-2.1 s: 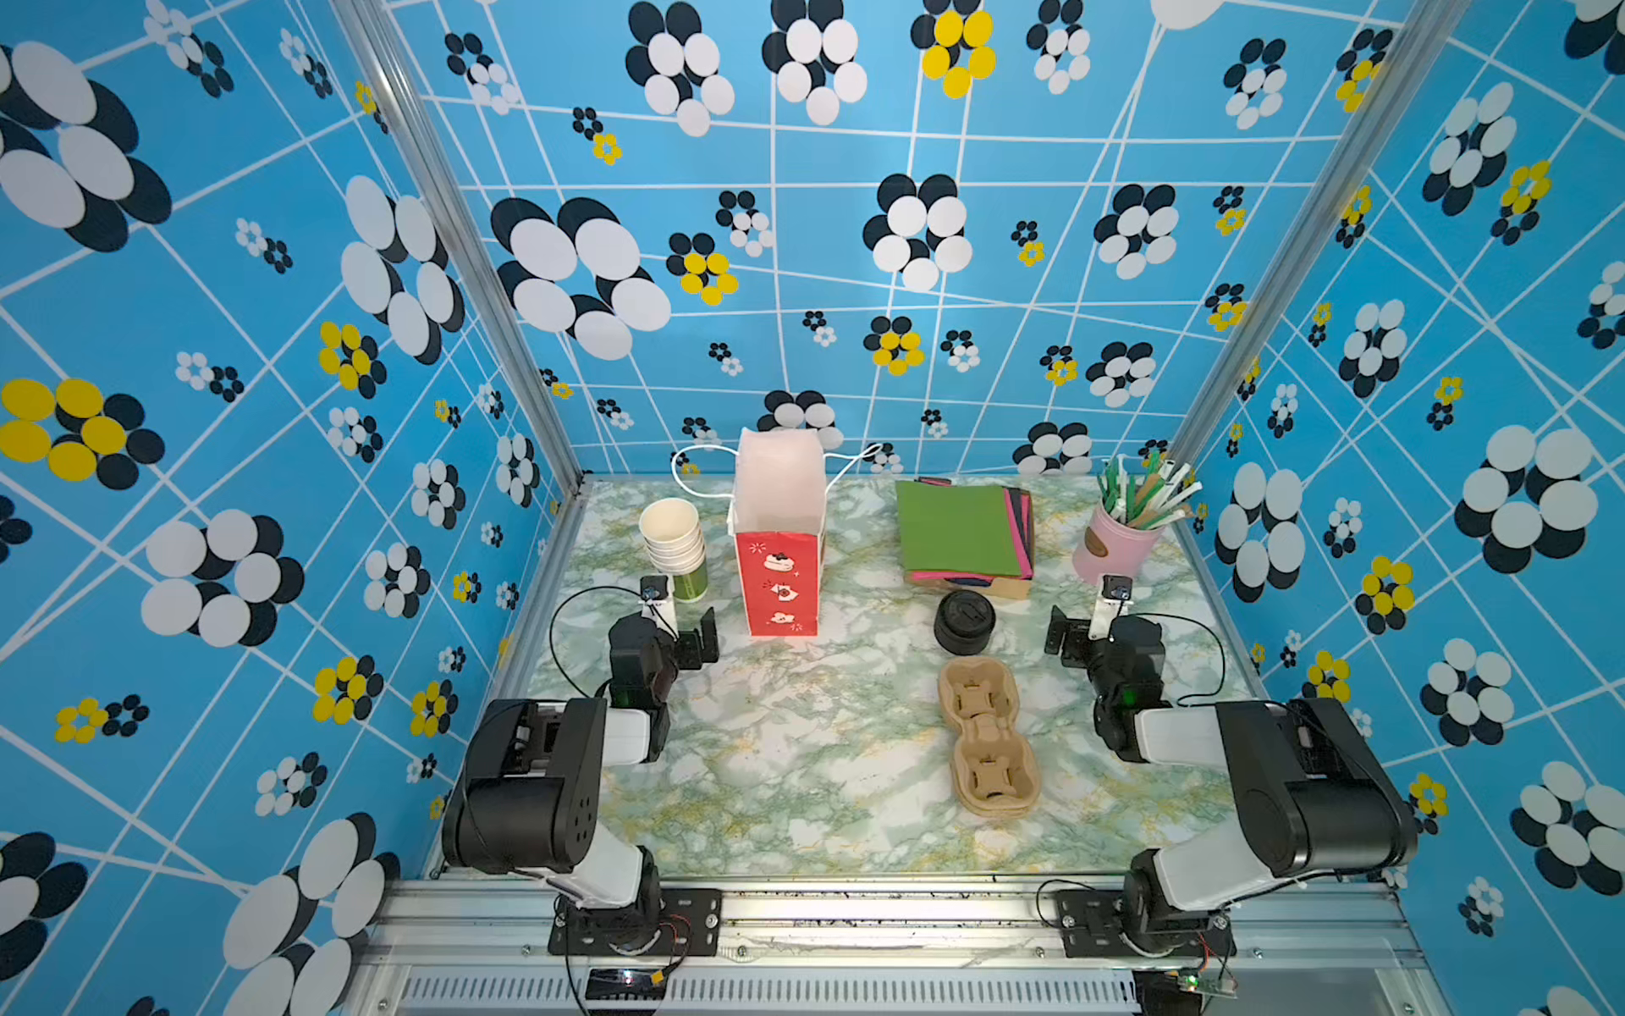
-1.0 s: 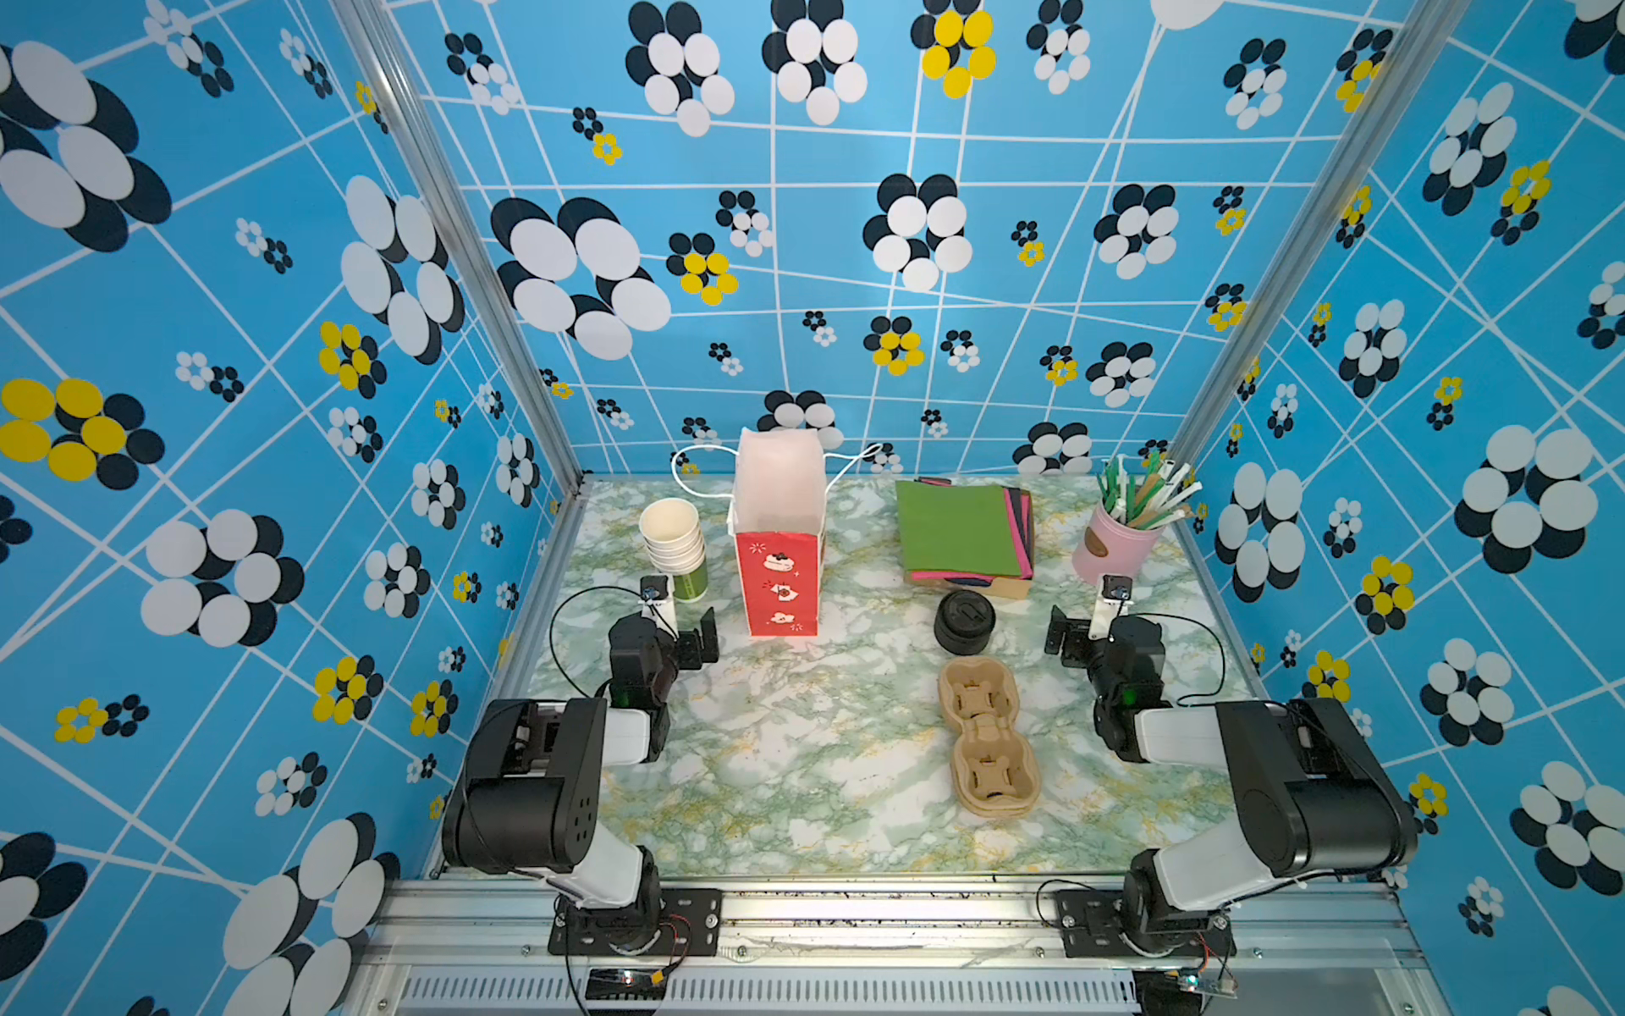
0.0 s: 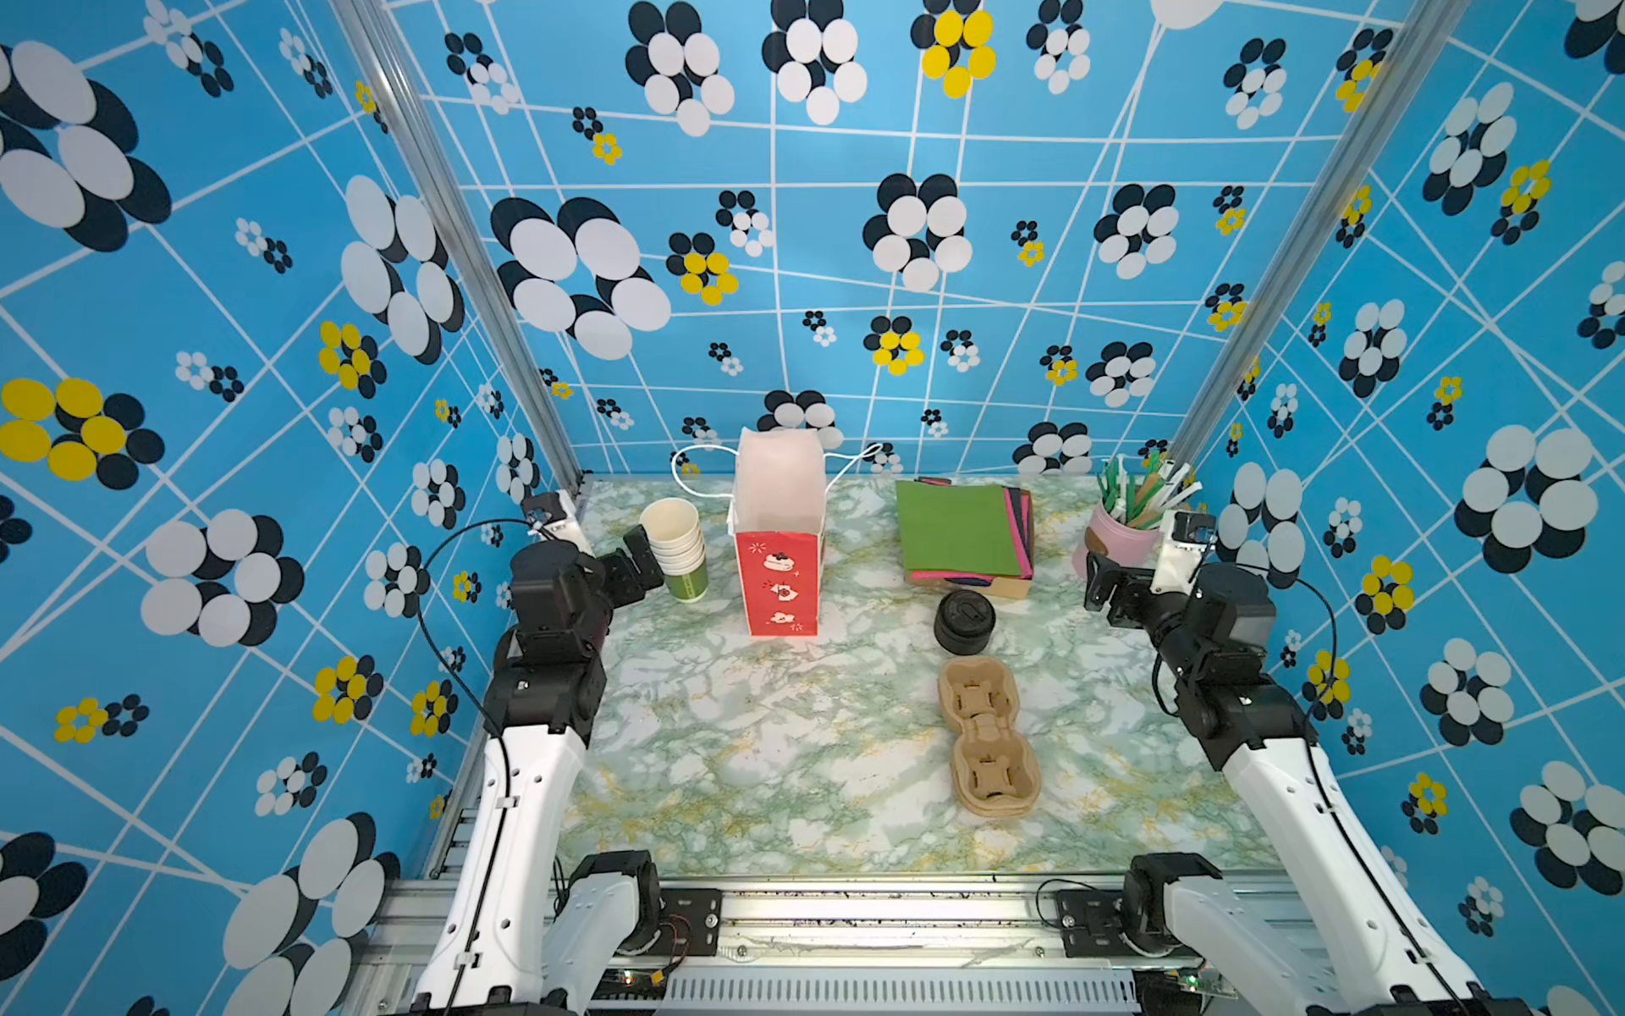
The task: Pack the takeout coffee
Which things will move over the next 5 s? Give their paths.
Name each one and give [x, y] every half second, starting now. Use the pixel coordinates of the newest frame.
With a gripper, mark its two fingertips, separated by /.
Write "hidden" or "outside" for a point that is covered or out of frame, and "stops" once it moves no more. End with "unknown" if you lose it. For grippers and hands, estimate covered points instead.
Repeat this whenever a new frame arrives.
white paper cup: [673, 533] [673, 533] [673, 533] [673, 533] [673, 533] [670, 531] [657, 521] [635, 507] [635, 521] [723, 630] [818, 703]
robot's left gripper: [569, 552]/[641, 531] [592, 562]/[636, 530] [603, 544]/[639, 517] [629, 531]/[650, 517] [640, 532]/[643, 530] [639, 535]/[640, 534] [622, 520]/[623, 520] [595, 509]/[596, 508] [576, 515]/[577, 515] [695, 669]/[696, 668] [789, 705]/[790, 705]
robot's right gripper: [1091, 555]/[1162, 562] [1067, 592]/[1134, 594] [1039, 609]/[1101, 607] [1028, 609]/[1090, 603] [1027, 610]/[1088, 602] [1026, 611]/[1087, 602] [1024, 612]/[1085, 602] [1023, 615]/[1083, 605] [1026, 604]/[1087, 592] stops

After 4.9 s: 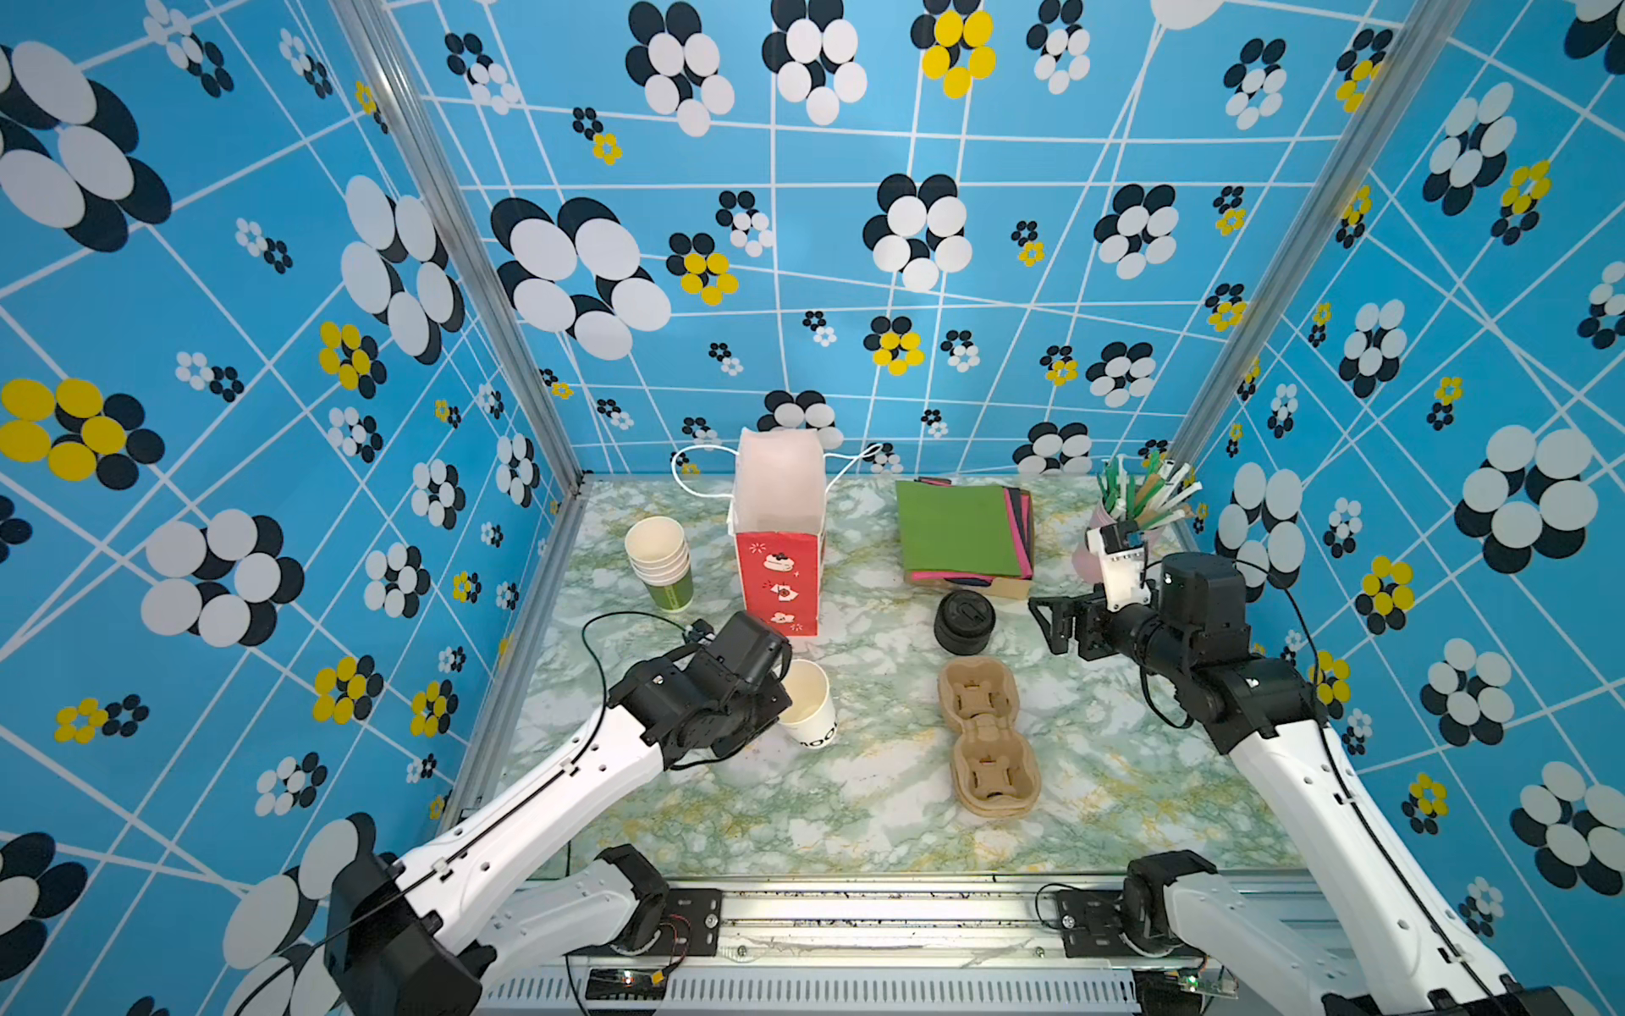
white paper cup: [805, 701] [846, 707] stops
robot's left gripper: [770, 705]/[770, 704] [812, 708]/[813, 707] [813, 713]/[820, 709] [802, 684]/[837, 671] [735, 648]/[800, 635] [767, 664]/[825, 670] [785, 666]/[840, 676] stops
robot's right gripper: [1031, 603]/[1093, 590] [1029, 613]/[1090, 600] [1028, 616]/[1089, 603] [1021, 621]/[1080, 609] [973, 607]/[1030, 590] [956, 605]/[1004, 592] [949, 615]/[998, 600] stops

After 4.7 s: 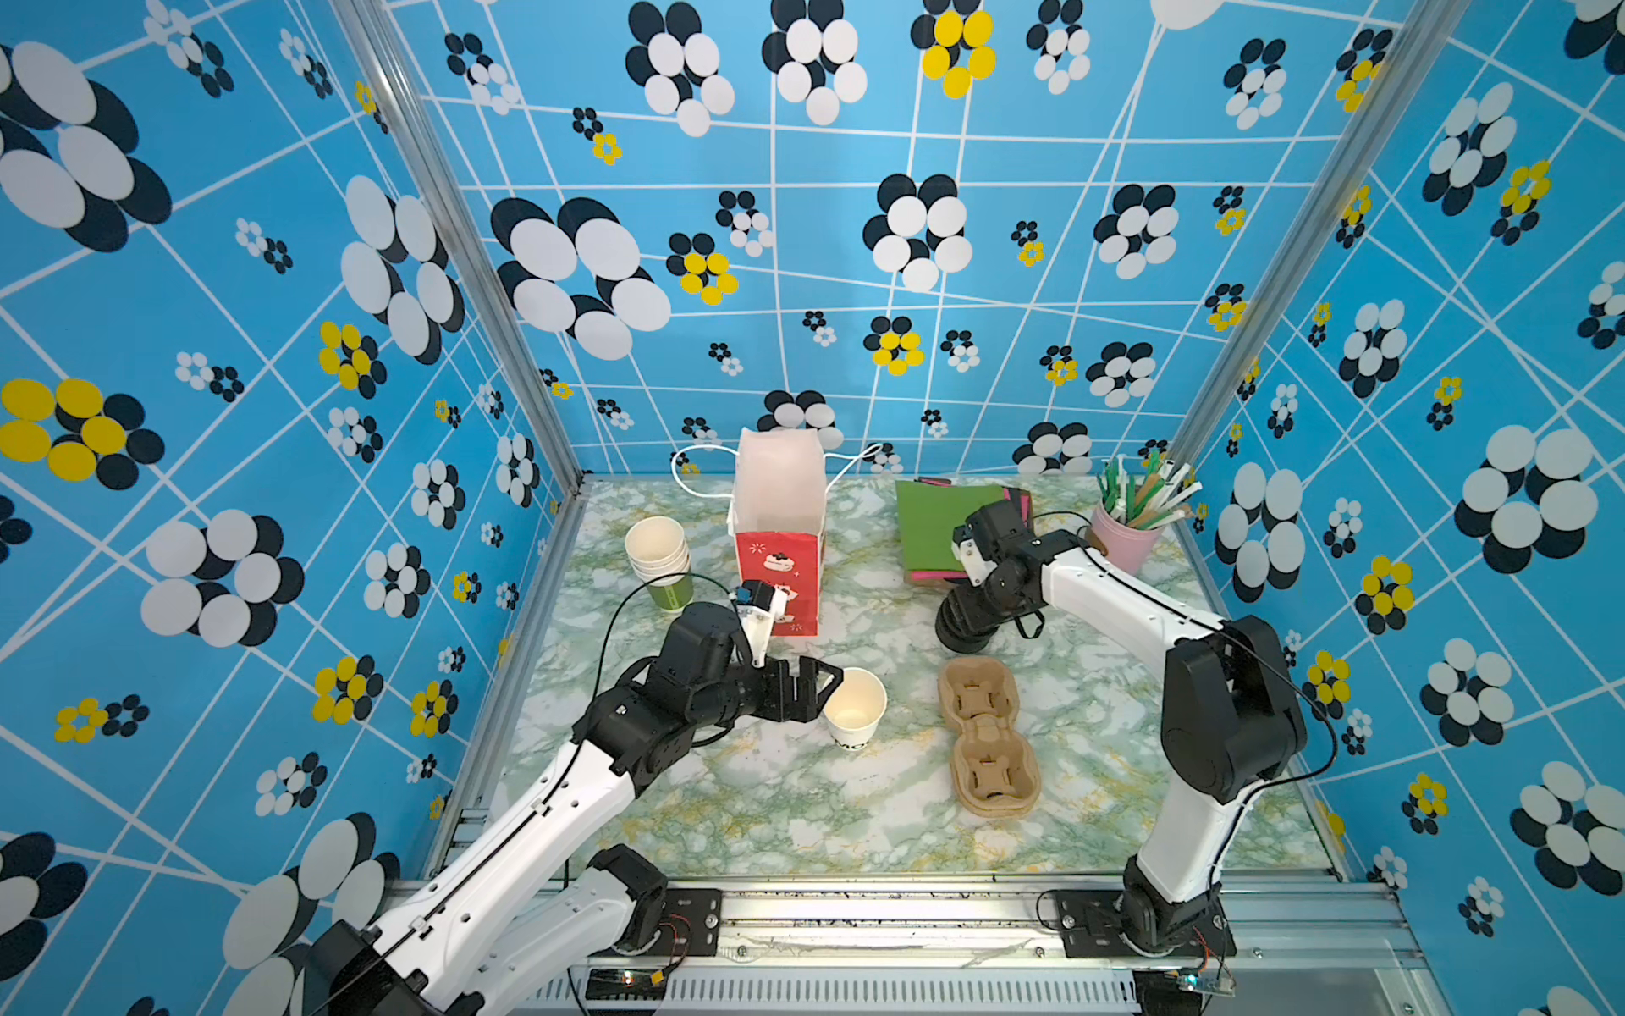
black cup lid: [967, 607] [972, 599] [976, 592] [934, 622] [878, 667] [852, 692] stops
robot's left gripper: [787, 663]/[841, 671] [787, 662]/[841, 671] [784, 660]/[839, 669] [781, 658]/[836, 666] [760, 660]/[814, 662] [740, 664]/[795, 661] stops
robot's right gripper: [957, 621]/[994, 608] [960, 619]/[995, 606] [969, 601]/[1006, 589] [934, 628]/[969, 606] [869, 692]/[897, 661] [848, 708]/[875, 676] stops

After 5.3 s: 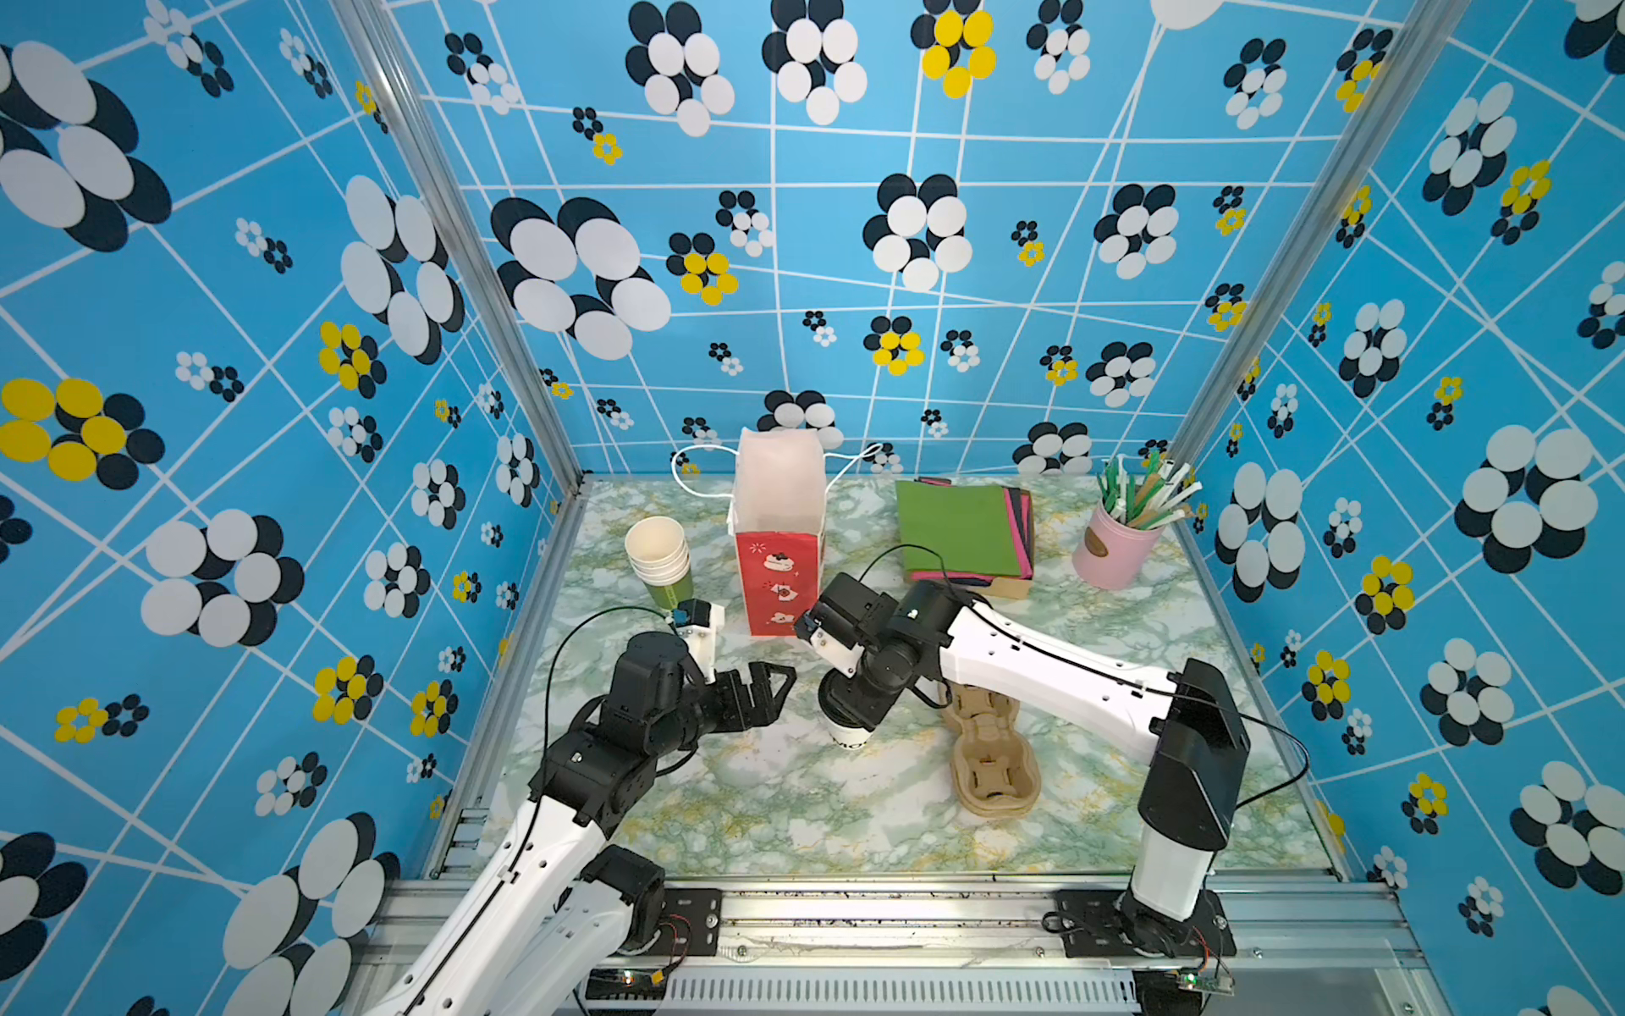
robot's left gripper: [741, 677]/[795, 671] [745, 678]/[798, 671] [748, 675]/[800, 668] [752, 677]/[803, 669] [760, 693]/[802, 684] [779, 696]/[810, 687] [796, 702]/[823, 693] [811, 709]/[834, 701] stops

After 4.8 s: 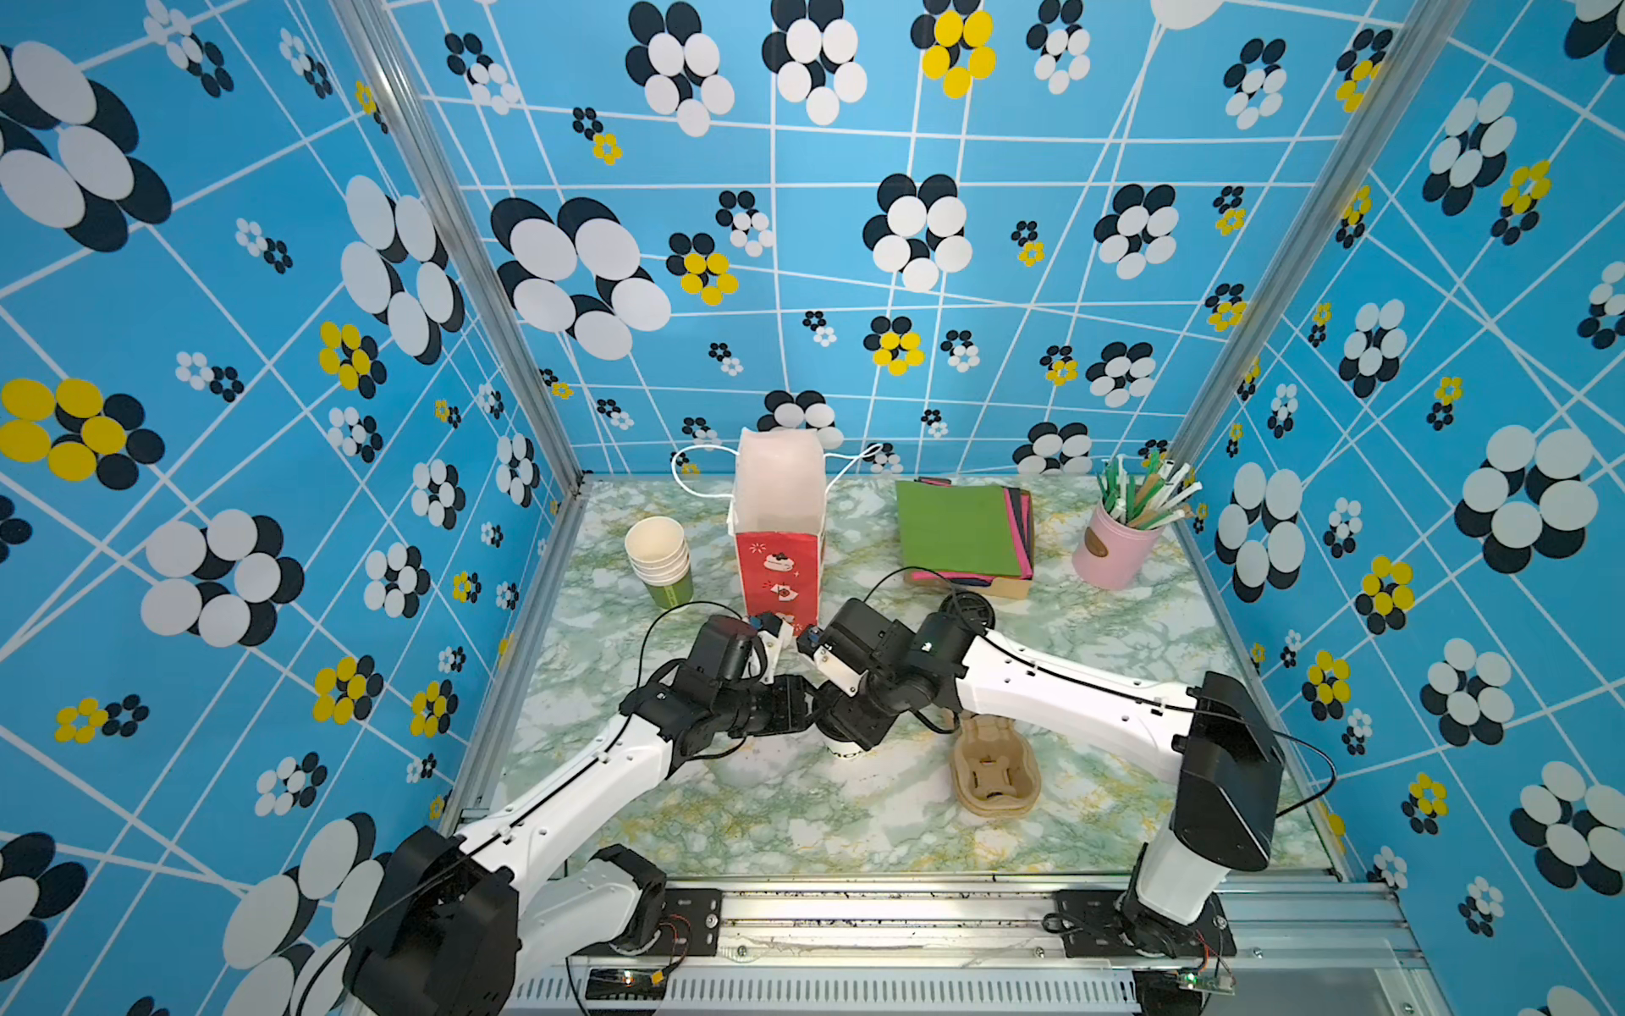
robot's right gripper: [840, 731]/[865, 696] [839, 729]/[866, 693] [838, 728]/[868, 688] [838, 725]/[874, 681] [858, 683]/[901, 646] [857, 689]/[901, 654] stops

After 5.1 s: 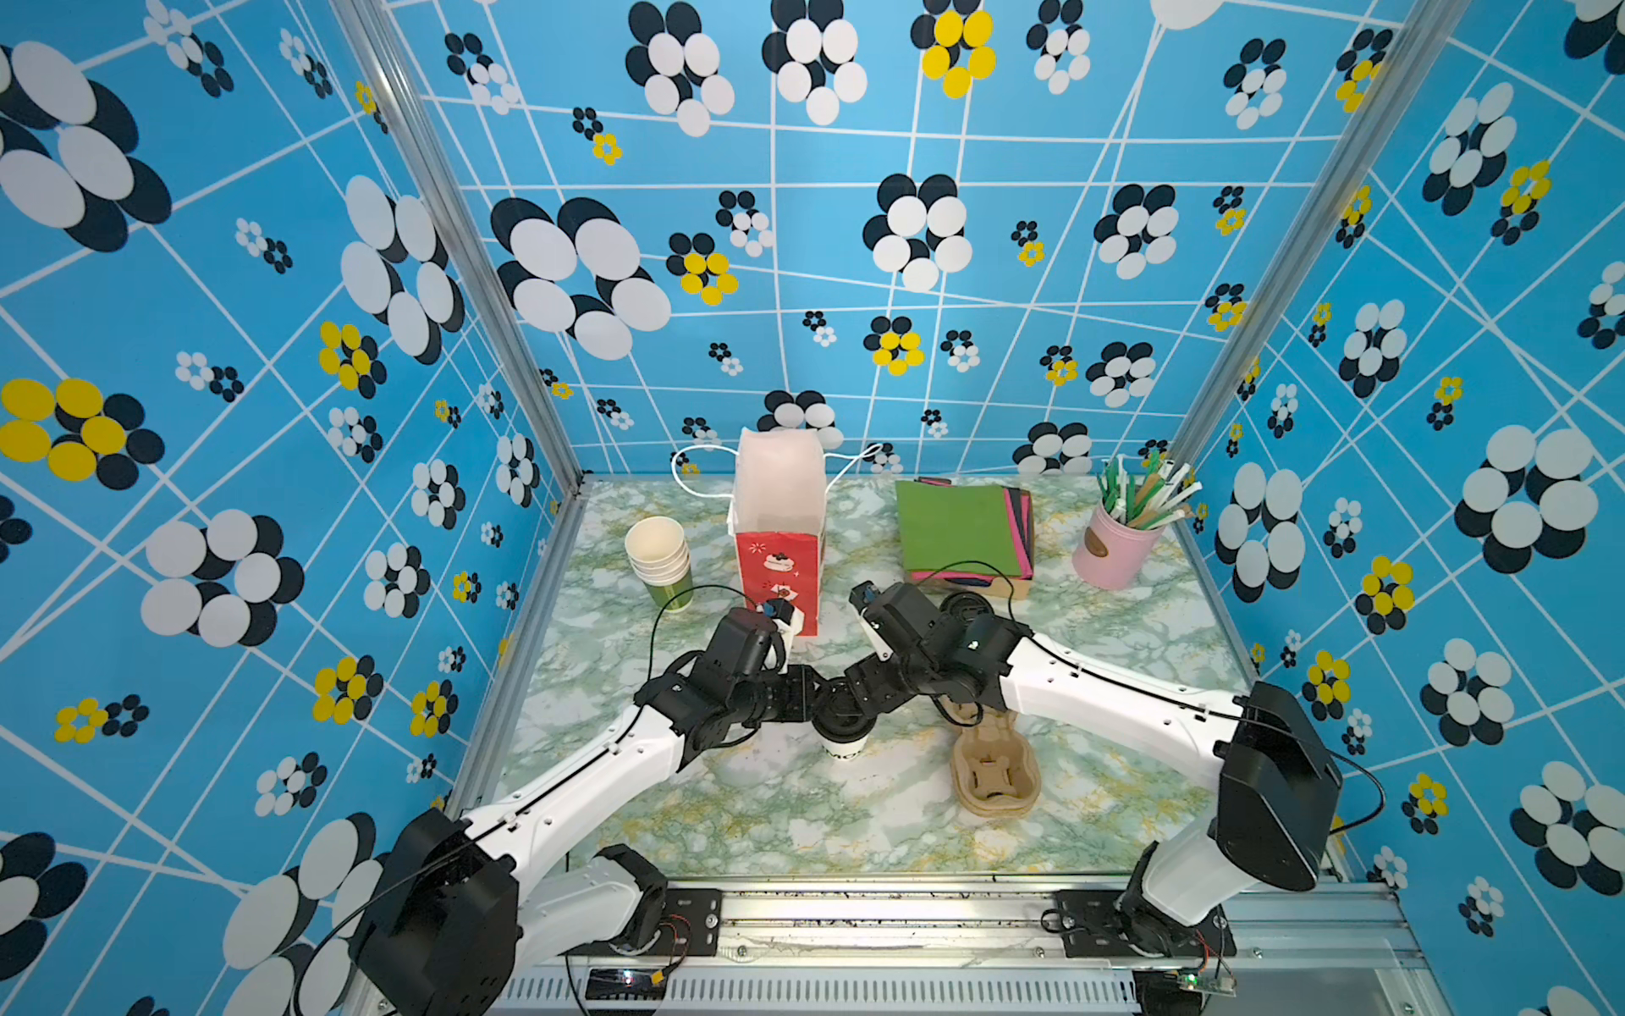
white paper cup: [845, 716] [845, 716] [845, 716] [845, 716] [845, 716] [845, 716] [845, 716] [845, 716] [865, 682] [878, 630] [881, 597]
black cup lid: [845, 709] [845, 709] [845, 709] [845, 709] [845, 709] [845, 710] [845, 710] [845, 711] [867, 675] [881, 619] [884, 584]
robot's left gripper: [815, 689]/[831, 689] [806, 687]/[834, 686] [806, 671]/[835, 670] [786, 667]/[819, 665] [734, 672]/[786, 669] [730, 685]/[788, 681] stops
robot's right gripper: [851, 689]/[896, 662] [851, 689]/[896, 661] [852, 689]/[897, 659] [841, 681]/[885, 646] [836, 715]/[866, 655] [839, 734]/[856, 670] [838, 736]/[851, 681] [836, 733]/[849, 682] [850, 704]/[868, 656] [869, 624]/[898, 588] [866, 589]/[896, 560]

